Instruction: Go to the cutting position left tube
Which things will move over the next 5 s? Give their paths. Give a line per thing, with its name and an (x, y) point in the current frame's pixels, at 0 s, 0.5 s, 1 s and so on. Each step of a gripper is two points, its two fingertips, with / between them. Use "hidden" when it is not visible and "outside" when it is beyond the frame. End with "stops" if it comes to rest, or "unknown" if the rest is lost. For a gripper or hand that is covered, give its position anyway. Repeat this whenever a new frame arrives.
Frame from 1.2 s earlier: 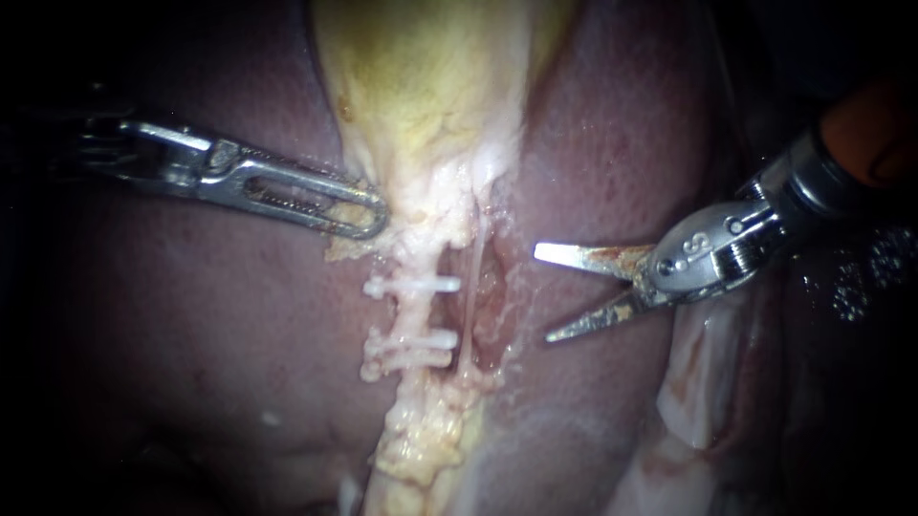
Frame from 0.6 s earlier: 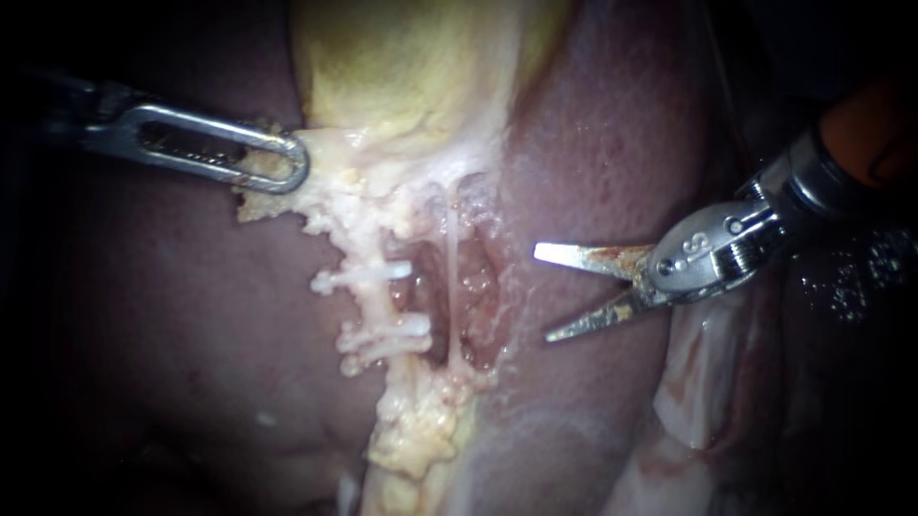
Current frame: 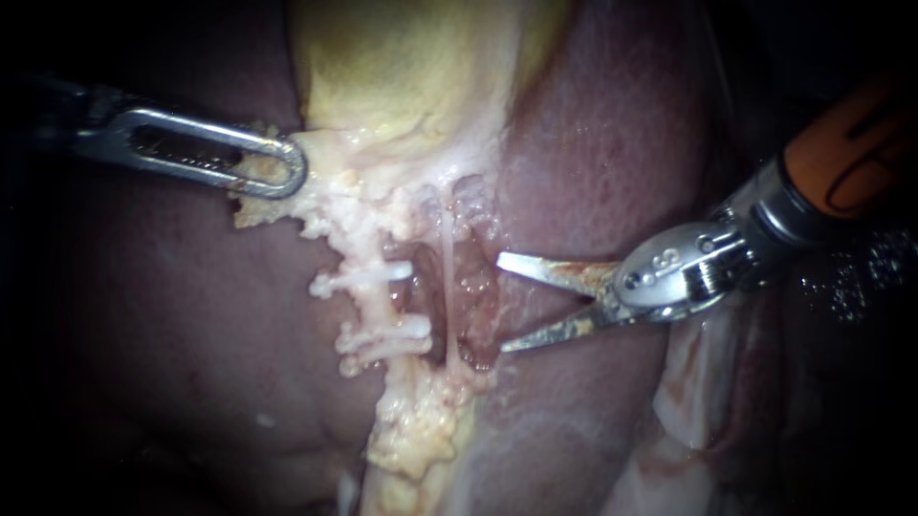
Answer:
right gripper: (498, 259)/(501, 348) (442, 276)/(440, 359) (447, 269)/(444, 345) (437, 279)/(437, 355) (437, 288)/(442, 364) (439, 294)/(452, 371) (423, 295)/(435, 371) (394, 292)/(400, 367) (364, 297)/(350, 360) (326, 297)/(316, 360) (300, 305)/(313, 380)

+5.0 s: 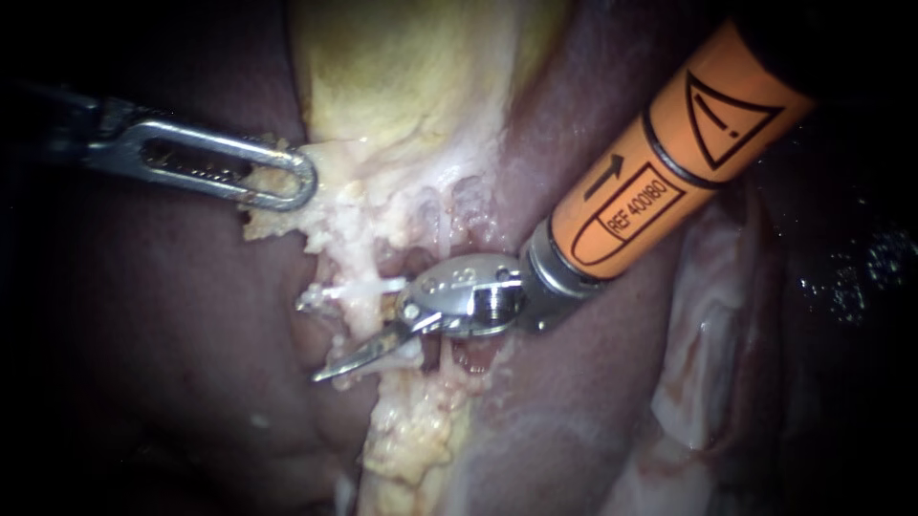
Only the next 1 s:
pale duct with white clips: (363, 314) (356, 330) (356, 331)
right gripper: (300, 305)/(313, 380) (281, 335)/(304, 416) (277, 338)/(300, 419)

